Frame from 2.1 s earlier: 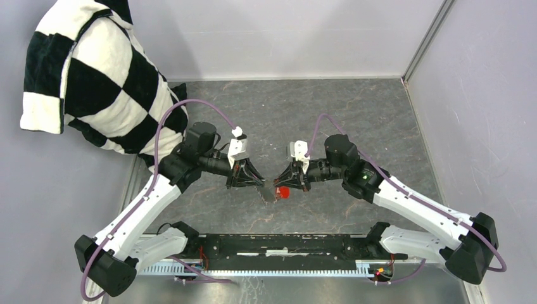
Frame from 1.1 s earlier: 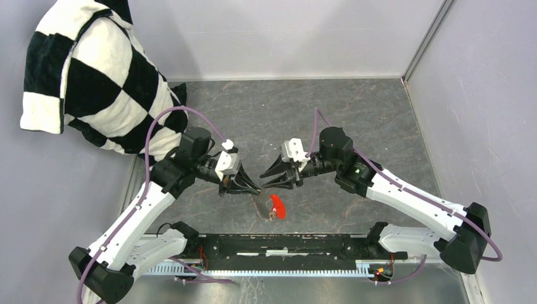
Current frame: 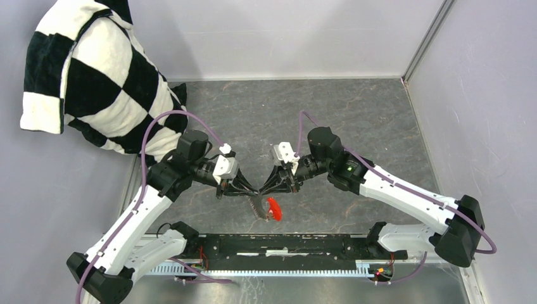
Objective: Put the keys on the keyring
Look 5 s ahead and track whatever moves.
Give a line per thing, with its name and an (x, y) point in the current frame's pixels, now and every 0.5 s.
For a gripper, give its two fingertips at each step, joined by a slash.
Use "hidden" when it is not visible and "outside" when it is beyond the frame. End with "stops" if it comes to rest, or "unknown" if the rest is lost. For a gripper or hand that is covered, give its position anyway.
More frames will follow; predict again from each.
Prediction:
metal keyring plate: (260, 207) (260, 204) (260, 204) (259, 205) (262, 203) (265, 198) (259, 198) (258, 198) (263, 194) (265, 187) (264, 189)
first red-tagged key: (275, 210) (274, 207) (274, 207) (273, 208) (270, 211) (264, 211) (255, 211) (251, 209) (257, 204) stops
second red-tagged key: (272, 211) (271, 209) (271, 209) (269, 210) (270, 209) (272, 207) (262, 209) (259, 208) (266, 204) stops
robot's left gripper: (258, 194)/(258, 194) (258, 193)/(258, 193) (258, 193)/(258, 193) (258, 192)/(258, 192) (256, 183)/(251, 203) (255, 183)/(252, 198) (256, 188)/(254, 196) (256, 193)/(256, 195) (257, 192)/(257, 192) (262, 182)/(262, 182) (261, 182)/(261, 182)
robot's right gripper: (260, 192)/(260, 192) (258, 186)/(257, 180) (260, 191)/(258, 179) (258, 192)/(257, 187) (262, 191)/(262, 191) (262, 191)/(262, 191) (258, 190)/(258, 190) (255, 190)/(255, 190) (261, 193)/(261, 187) (265, 186)/(265, 176) (261, 181)/(262, 173)

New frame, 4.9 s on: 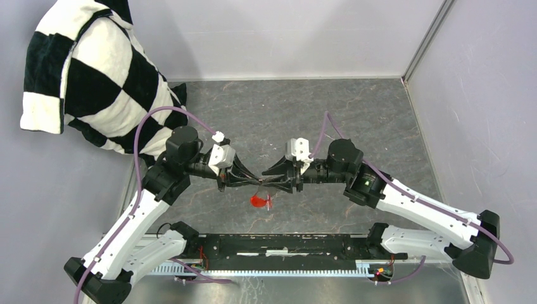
first red-tagged key: (258, 202) (263, 207) (262, 204) (256, 207) (260, 208) (258, 211) (254, 210) (256, 209) (256, 210) (263, 211) (261, 207)
robot's left gripper: (261, 182)/(261, 182) (261, 183)/(261, 184) (255, 179)/(254, 188) (259, 178)/(258, 189) (261, 179)/(260, 186) (260, 186)/(260, 186) (257, 189)/(257, 189) (256, 189)/(256, 189) (256, 189)/(256, 189) (253, 181)/(253, 190) (260, 181)/(259, 191)
robot's right gripper: (262, 182)/(262, 174) (261, 179)/(261, 179) (266, 181)/(266, 181) (264, 180)/(264, 180) (262, 182)/(262, 182) (262, 185)/(262, 180) (258, 184)/(258, 173) (259, 191)/(258, 184) (256, 187)/(256, 187) (262, 187)/(262, 187) (263, 183)/(263, 183)

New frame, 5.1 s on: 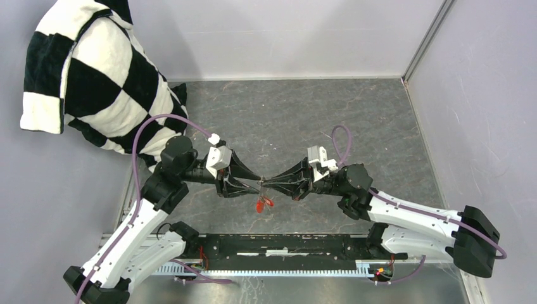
metal keyring plate: (263, 188) (261, 189) (263, 193) (262, 195) (259, 196) (256, 196) (258, 188) (257, 186) (261, 191) (259, 191) (259, 186)
first red-tagged key: (259, 206) (258, 207) (261, 210) (259, 211) (253, 212) (247, 213) (254, 206) (254, 207) (257, 211) (260, 210) (257, 204)
second red-tagged key: (268, 202) (266, 204) (271, 209) (269, 211) (263, 212) (258, 214) (262, 204) (262, 206) (268, 211) (268, 208) (265, 199)
robot's left gripper: (261, 179)/(259, 190) (260, 184)/(260, 187) (260, 185)/(260, 187) (257, 189)/(257, 189) (251, 189)/(251, 189) (249, 190)/(249, 190) (254, 183)/(254, 183) (255, 180)/(255, 180) (256, 183)/(256, 183) (257, 186)/(256, 188) (257, 184)/(256, 190)
robot's right gripper: (261, 182)/(261, 182) (260, 183)/(260, 183) (259, 185)/(259, 185) (262, 195)/(263, 182) (270, 195)/(271, 178) (263, 196)/(263, 178) (262, 192)/(261, 178) (257, 186)/(258, 175) (255, 181)/(255, 181) stops

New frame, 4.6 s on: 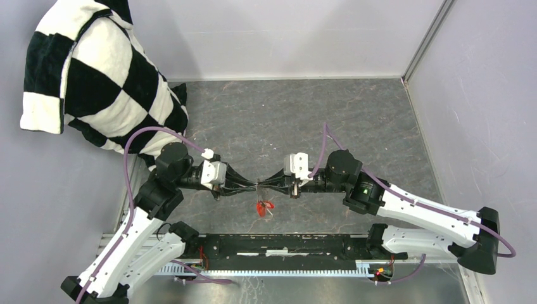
second red-tagged key: (268, 207) (264, 196) (264, 197) (263, 199) (261, 204) (262, 205) (266, 202) (266, 202) (262, 205) (263, 203) (266, 197)
black-tagged key: hidden hidden hidden (298, 180) (297, 184) hidden hidden hidden (290, 179) (280, 190) (266, 192)
robot's right gripper: (258, 182)/(258, 182) (258, 181)/(258, 181) (258, 184)/(259, 172) (286, 177)/(300, 156) (291, 181)/(304, 171) (291, 179)/(300, 174) (293, 174)/(299, 171) (295, 172)/(296, 171) (295, 171)/(295, 171) (277, 186)/(277, 186) (267, 187)/(267, 187)

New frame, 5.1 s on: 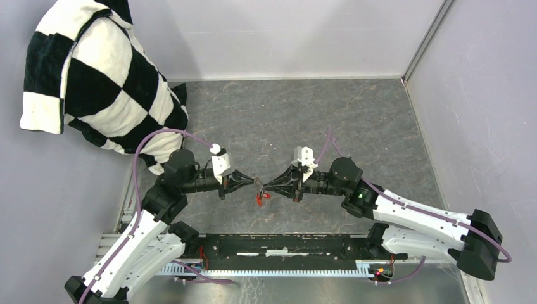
black-tagged key: (262, 191) (259, 185) (257, 185) (256, 184) (257, 183) stops
robot's right gripper: (263, 186)/(263, 186) (258, 181)/(258, 181) (256, 179)/(256, 179) (255, 176)/(255, 176) (257, 173)/(257, 173) (260, 172)/(260, 172) (261, 173)/(261, 173) (256, 177)/(256, 177) (257, 173)/(257, 173) stops

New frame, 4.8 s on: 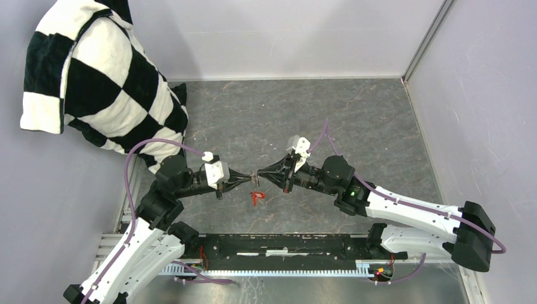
black-tagged key: (258, 181) (261, 179) (272, 185) (293, 203) stops
robot's right gripper: (258, 171)/(258, 171) (260, 170)/(260, 170) (269, 175)/(269, 175) (297, 194)/(297, 194) (297, 192)/(297, 192) (296, 198)/(309, 187) (298, 209)/(314, 197) (298, 210)/(304, 205) (298, 208)/(301, 206) stops

